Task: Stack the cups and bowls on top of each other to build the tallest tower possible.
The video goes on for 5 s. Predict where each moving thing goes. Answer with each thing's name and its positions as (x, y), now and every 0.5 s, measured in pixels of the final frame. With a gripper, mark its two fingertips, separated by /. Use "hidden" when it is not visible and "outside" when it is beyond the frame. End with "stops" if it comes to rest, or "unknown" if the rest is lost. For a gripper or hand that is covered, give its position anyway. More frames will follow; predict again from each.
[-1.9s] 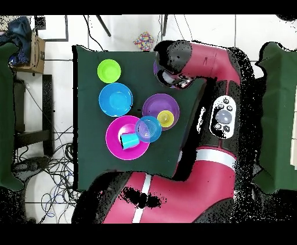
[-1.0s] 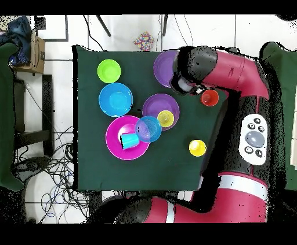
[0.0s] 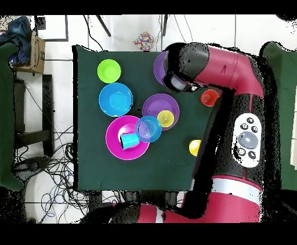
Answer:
gripper: (179, 79)/(188, 85) (173, 78)/(182, 85) (165, 80)/(174, 86) (155, 88)/(164, 93) (146, 97)/(155, 102) (143, 104)/(152, 109) (147, 103)/(156, 108) (146, 103)/(155, 108) (143, 107)/(152, 111) (143, 104)/(151, 108) (143, 102)/(152, 107)

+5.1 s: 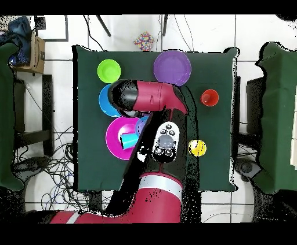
gripper: (143, 102)/(151, 107) (138, 104)/(146, 109) (138, 111)/(146, 116) (139, 116)/(146, 121) (139, 116)/(147, 121) (140, 119)/(147, 123) (140, 121)/(147, 126) (140, 121)/(148, 126) (144, 125)/(144, 125) stops

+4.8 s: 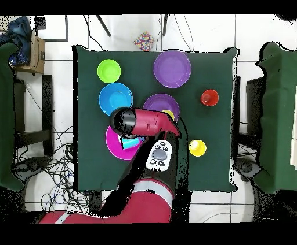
translucent blue cup: (148, 129) (149, 131) (151, 131) (155, 130) (159, 121) (162, 115) (164, 112) (165, 112) (166, 112) (166, 110) (166, 108)
gripper: (144, 125)/(144, 125) (144, 124)/(144, 124) (143, 126)/(143, 126) (147, 122)/(147, 122) (153, 111)/(153, 111) (156, 102)/(156, 102) (156, 99)/(156, 99) (158, 100)/(158, 100) (159, 102)/(159, 102) (159, 101)/(159, 101) (159, 99)/(159, 99)

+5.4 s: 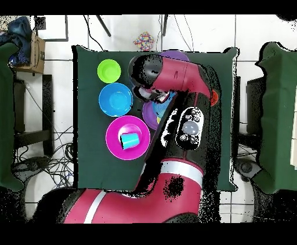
translucent blue cup: (166, 105) (169, 103) (171, 102) (171, 102) (170, 102) (168, 102) (167, 102) (163, 106) (159, 109) stops

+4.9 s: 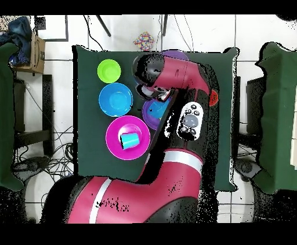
gripper: (156, 93)/(164, 99) (156, 96)/(164, 101) (153, 98)/(160, 103) (152, 105)/(159, 111) (149, 113)/(156, 119) (151, 116)/(158, 121) (153, 114)/(160, 119) (156, 106)/(163, 112) (156, 99)/(163, 105) (156, 102)/(163, 107) (158, 105)/(165, 110)

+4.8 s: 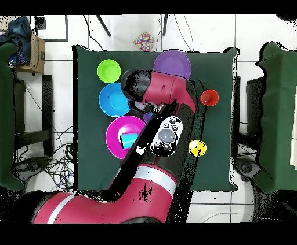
translucent blue cup: (161, 109) (161, 109) (161, 109) (160, 108) hidden hidden hidden hidden hidden hidden (149, 78)
gripper: (156, 105)/(164, 111) (162, 99)/(169, 105) (164, 100)/(171, 106) (162, 108)/(168, 113) (163, 112)/(167, 114) (166, 113)/(166, 113) (166, 113)/(166, 113) (166, 105)/(166, 105) (166, 95)/(166, 95) (164, 90)/(164, 90) (163, 84)/(163, 84)

